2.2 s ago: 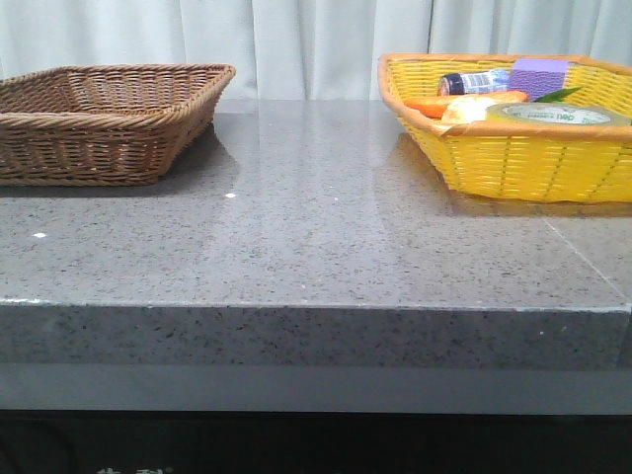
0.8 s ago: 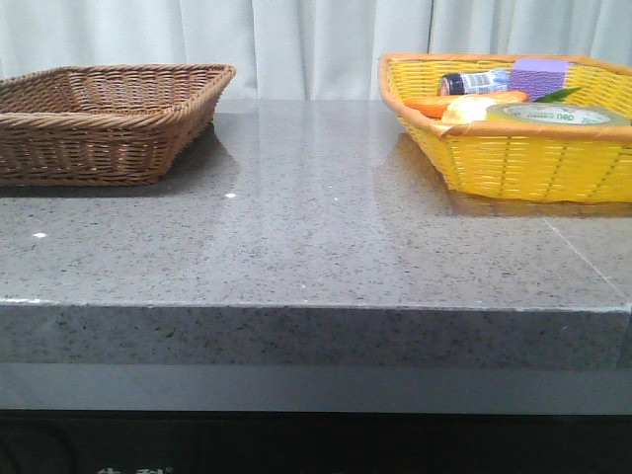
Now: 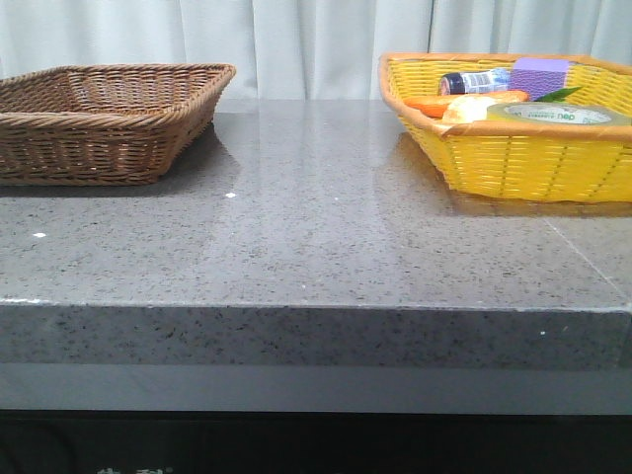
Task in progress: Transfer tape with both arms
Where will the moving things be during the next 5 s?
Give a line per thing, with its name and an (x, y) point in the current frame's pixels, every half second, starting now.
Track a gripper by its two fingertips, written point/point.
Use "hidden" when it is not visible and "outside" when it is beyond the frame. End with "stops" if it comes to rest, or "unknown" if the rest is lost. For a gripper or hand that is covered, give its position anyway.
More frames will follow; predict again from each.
yellow tape roll: (558, 133) (558, 133) (558, 133) (558, 133) (558, 133) (560, 110) hidden hidden (287, 128) (289, 174) (289, 174)
robot's right gripper: outside outside outside outside (580, 113)/outside (591, 119)/(616, 122) outside outside (290, 95)/(297, 87) (284, 120)/(299, 105) outside

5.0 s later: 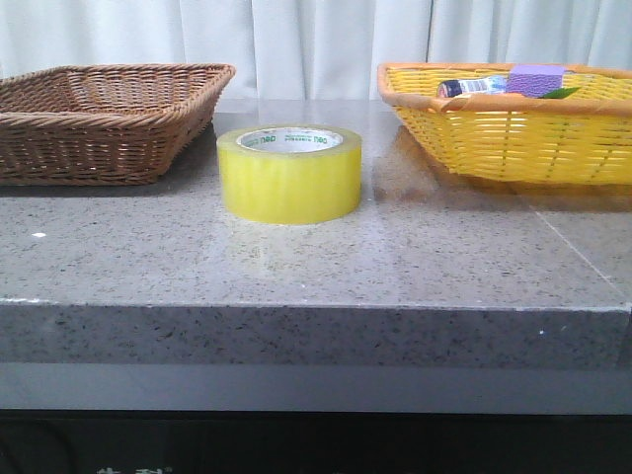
yellow tape roll: (289, 174) (289, 174) (289, 174) (289, 174) (289, 174) (289, 174) (289, 174) (278, 153) (206, 19) (103, 42) (86, 95)
robot's left gripper: outside outside outside outside outside/(253, 8) (285, 131)/(299, 157) (277, 180)/(287, 203) (292, 168)/(299, 179) outside (117, 29)/(136, 30) (119, 101)/(137, 104)

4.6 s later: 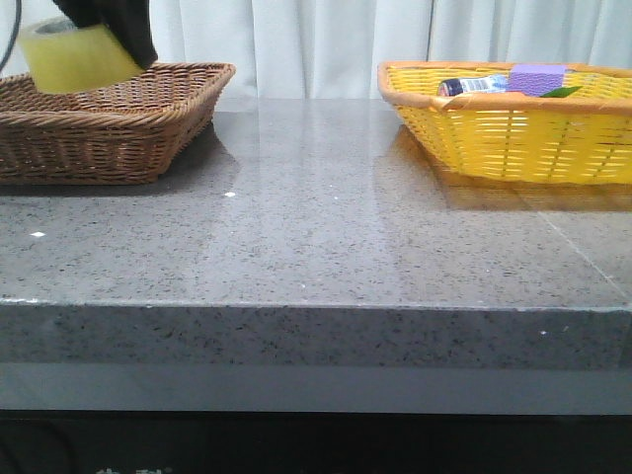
yellow tape roll: (81, 54) (87, 107) (90, 108) stops
robot's left gripper: (116, 53)/(135, 55) (113, 103)/(138, 107) (110, 9)/(149, 11) outside outside stops

